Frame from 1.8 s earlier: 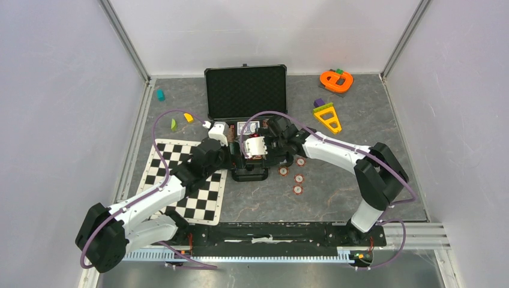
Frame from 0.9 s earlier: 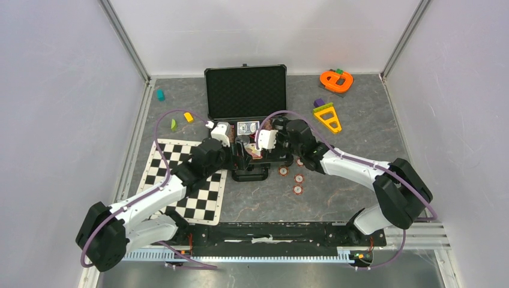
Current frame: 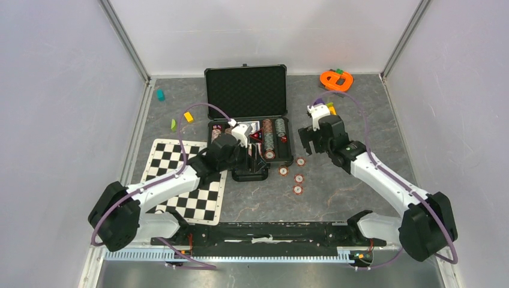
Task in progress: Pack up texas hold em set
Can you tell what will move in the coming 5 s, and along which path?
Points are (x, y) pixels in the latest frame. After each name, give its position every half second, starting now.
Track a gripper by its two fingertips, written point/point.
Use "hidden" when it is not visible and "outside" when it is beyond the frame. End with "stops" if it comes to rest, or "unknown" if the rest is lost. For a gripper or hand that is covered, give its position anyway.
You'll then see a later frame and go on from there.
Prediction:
black poker case: (248, 122) (248, 122) (248, 122) (248, 122) (248, 122) (244, 122) (243, 123) (237, 119) stops
robot's left gripper: (252, 157)/(265, 162) (233, 152)/(250, 157) (221, 150)/(240, 153) (221, 149)/(240, 153) (221, 150)/(240, 153) (238, 158)/(252, 163) (262, 172)/(270, 178) (260, 164)/(267, 167) (258, 162)/(268, 167) (246, 156)/(261, 164) (244, 155)/(260, 164)
robot's right gripper: (305, 144)/(326, 136) (297, 164)/(314, 156) (298, 170)/(312, 163) (297, 167)/(310, 162) (293, 157)/(305, 154) (287, 150)/(299, 145) (277, 150)/(287, 147) (273, 148)/(276, 147) (275, 142)/(288, 137) (294, 156)/(305, 151) (296, 160)/(307, 155)

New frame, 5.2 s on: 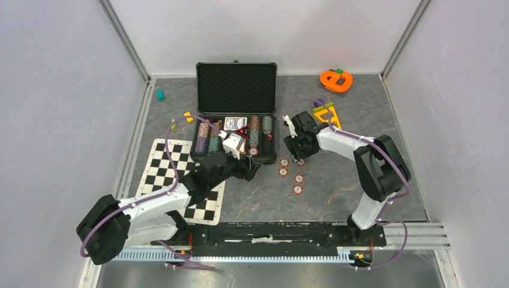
red and white poker chip: (301, 162) (301, 162) (301, 163) hidden (339, 138) (339, 138) (339, 138) (339, 138) (335, 138) stops
robot's left gripper: (244, 156)/(260, 164) (244, 156)/(260, 164) (243, 155)/(259, 163) (234, 153)/(252, 159) stops
robot's right gripper: (295, 161)/(305, 156) (296, 163)/(305, 159) (299, 163)/(306, 159) (289, 149)/(297, 145) (318, 132)/(340, 131) (329, 136)/(347, 139) (331, 134)/(346, 137) (330, 134)/(346, 137) (328, 134)/(344, 138) (329, 136)/(343, 139) (332, 137)/(339, 139)

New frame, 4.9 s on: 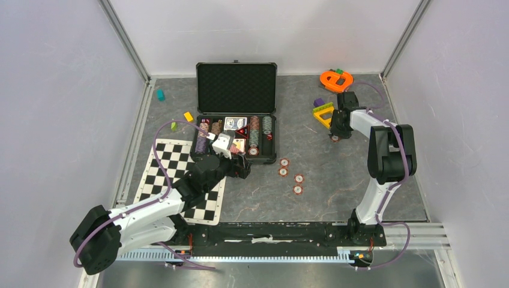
red and white poker chip: (335, 138) (334, 140) (323, 153) (287, 159) (284, 160) (284, 160) hidden hidden hidden hidden hidden
robot's right gripper: (332, 137)/(339, 139) (330, 140)/(337, 141) (322, 154)/(330, 155) (312, 155)/(318, 155) (291, 162)/(308, 154) (279, 163)/(293, 152) (274, 167)/(285, 154) (275, 171)/(286, 157) (278, 168)/(289, 157) stops

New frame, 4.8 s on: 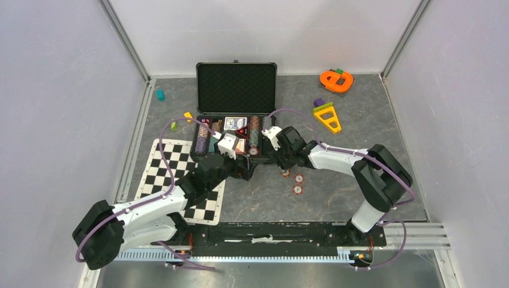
red and white poker chip: hidden hidden hidden hidden hidden hidden (275, 154) (271, 155) (268, 156) (264, 159) (261, 162)
robot's left gripper: (238, 155)/(256, 162) (238, 155)/(256, 163) (238, 155)/(256, 163) (238, 155)/(256, 163) (237, 152)/(255, 156) (262, 149)/(273, 146) (269, 152)/(276, 148) (275, 151)/(275, 151) (267, 149)/(267, 149) (258, 153)/(258, 153) (259, 156)/(259, 156)
robot's right gripper: (280, 166)/(288, 158) (280, 165)/(290, 157) (283, 163)/(289, 158) (289, 164)/(295, 159) (283, 159)/(289, 154) (276, 156)/(281, 150) (272, 155)/(277, 148) (270, 159)/(275, 151) (268, 166)/(280, 148) (285, 156)/(304, 144) (298, 151)/(319, 146)

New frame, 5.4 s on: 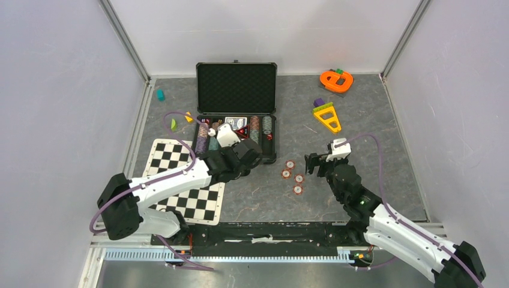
robot's left gripper: (248, 155)/(248, 155) (247, 154)/(247, 154) (253, 147)/(253, 147) (248, 149)/(256, 143) (247, 151)/(251, 149) (247, 162)/(260, 163) (251, 163)/(264, 166) (253, 164)/(266, 168) stops
robot's right gripper: (305, 155)/(327, 151) (305, 157)/(326, 153) (305, 157)/(326, 153) (300, 163)/(320, 157) (293, 169)/(311, 162) (285, 168)/(301, 161) (286, 165)/(301, 162) (286, 163)/(298, 160) (289, 162)/(297, 161) (286, 163)/(302, 160) (290, 165)/(301, 163)

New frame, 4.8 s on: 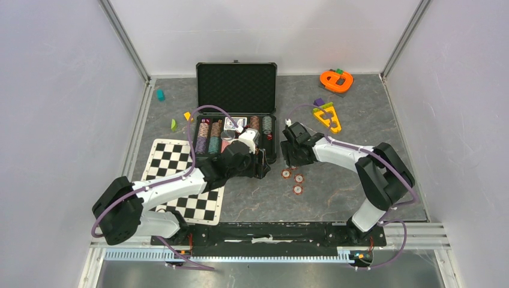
red and white poker chip: (292, 165) (296, 165) (290, 163) (272, 170) stops
red and white poker chip: (285, 173) (285, 173) (285, 173) (285, 173) (285, 173) (285, 173) hidden hidden (297, 167) stops
robot's left gripper: (256, 164)/(270, 168) (256, 164)/(270, 168) (255, 162)/(270, 166) (245, 146)/(259, 146) (254, 166)/(270, 171) (241, 166)/(258, 171) (239, 167)/(256, 172) stops
robot's right gripper: (288, 165)/(302, 163) (292, 165)/(300, 163) (291, 161)/(299, 160) (276, 157)/(290, 153) (284, 174)/(300, 166) (280, 177)/(292, 169) (284, 176)/(291, 171) (289, 172)/(296, 167) (288, 167)/(304, 159) (288, 171)/(301, 164) (292, 168)/(300, 165)

